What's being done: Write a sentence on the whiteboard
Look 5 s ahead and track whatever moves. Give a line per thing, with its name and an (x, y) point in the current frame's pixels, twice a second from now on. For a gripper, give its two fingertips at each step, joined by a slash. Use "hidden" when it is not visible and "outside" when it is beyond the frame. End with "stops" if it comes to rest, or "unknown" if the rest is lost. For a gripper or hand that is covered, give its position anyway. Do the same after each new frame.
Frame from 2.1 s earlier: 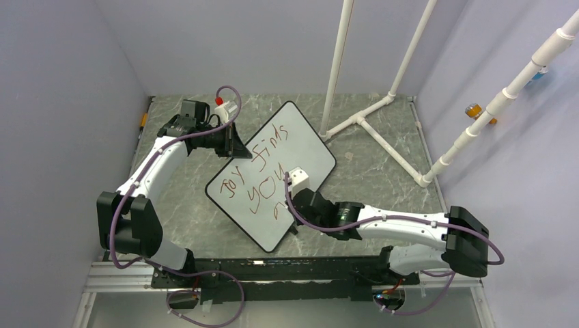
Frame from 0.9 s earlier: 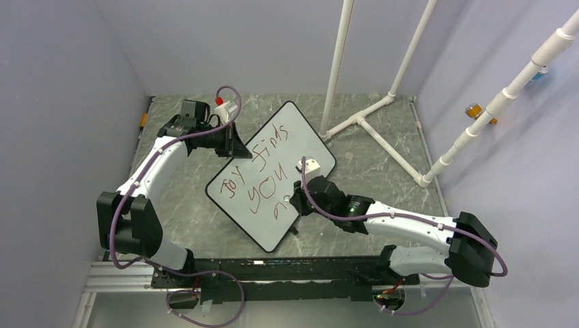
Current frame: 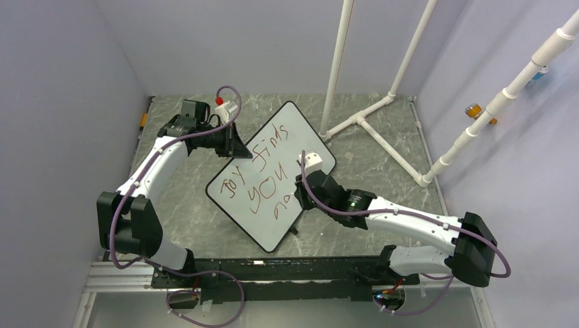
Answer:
white marker pen: hidden (302, 189) hidden hidden hidden hidden (312, 168) (328, 168) (333, 168) stops
robot's left gripper: (250, 155)/(251, 155) (250, 155)/(251, 155) (250, 155)/(251, 155) (250, 155)/(251, 155) (250, 155)/(251, 155) (250, 155)/(251, 155) (252, 155)/(252, 155) (265, 152)/(265, 152) (257, 156)/(260, 156) (253, 156)/(262, 158) (237, 142)/(257, 146)
robot's right gripper: (296, 193)/(299, 192) (296, 187)/(298, 186) (301, 192)/(304, 191) (300, 181)/(303, 180) (304, 183)/(306, 182) (306, 176)/(308, 176) (307, 166)/(309, 165) (324, 163)/(326, 162) (327, 165)/(329, 165) stops

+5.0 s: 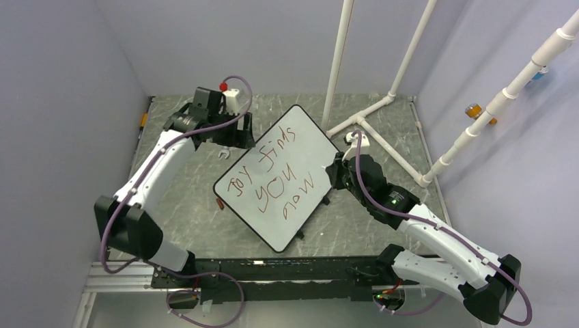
white marker pen: (335, 170) (335, 170) (335, 173) (335, 173) (335, 173) (335, 173) (327, 163) (304, 161) (286, 167) (282, 167) (279, 167)
red marker cap: (220, 204) (220, 204) (220, 204) (220, 204) (220, 204) (218, 203) hidden hidden (254, 169) (257, 175) (257, 176)
robot's left gripper: (232, 140)/(254, 144) (184, 177)/(207, 170) (198, 201)/(212, 192) (210, 205)/(221, 197) (215, 207)/(223, 201) (220, 201)/(220, 201) (190, 173)/(190, 173) (211, 152)/(211, 152) (256, 173)/(256, 173) (258, 178)/(258, 178) (258, 178)/(258, 178)
robot's right gripper: (329, 168)/(331, 167) (329, 167)/(331, 167) (329, 170)/(332, 170) (329, 170)/(331, 170) (329, 171)/(331, 170) (328, 171)/(331, 170) (319, 159)/(321, 159) (297, 159)/(299, 158) (280, 167)/(281, 165) (277, 167)/(278, 165) (274, 167)/(275, 166)

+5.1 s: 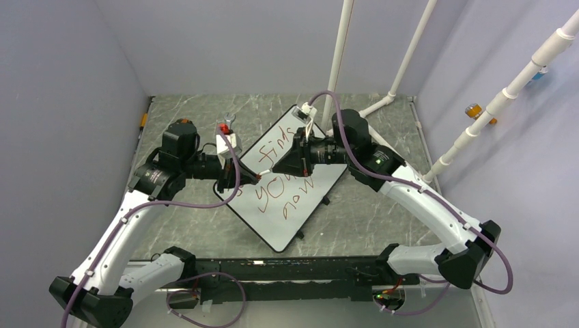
white marker pen: (279, 167) (272, 170) (265, 179) (260, 184) (292, 173) (334, 183) (350, 198) (352, 200) stops
red marker cap: (257, 177) (257, 184) (255, 193) (254, 197) (285, 186) (329, 196) (348, 212) (349, 214) stops
robot's left gripper: (258, 179)/(258, 179) (257, 185)/(257, 185) (254, 194)/(254, 194) (256, 199)/(256, 199) (255, 170)/(258, 188) (232, 144)/(247, 163) (205, 138)/(228, 148) (195, 138)/(220, 147) (195, 138)/(220, 146) (189, 138)/(218, 146) (187, 138)/(216, 145)
robot's right gripper: (273, 168)/(274, 166) (262, 176)/(263, 174) (256, 186)/(257, 184) (248, 192)/(248, 189) (283, 173)/(285, 171) (334, 182)/(337, 182) (351, 199)/(354, 199) (343, 195)/(369, 198) (350, 159)/(379, 165) (340, 150)/(364, 151) (330, 172)/(352, 172)

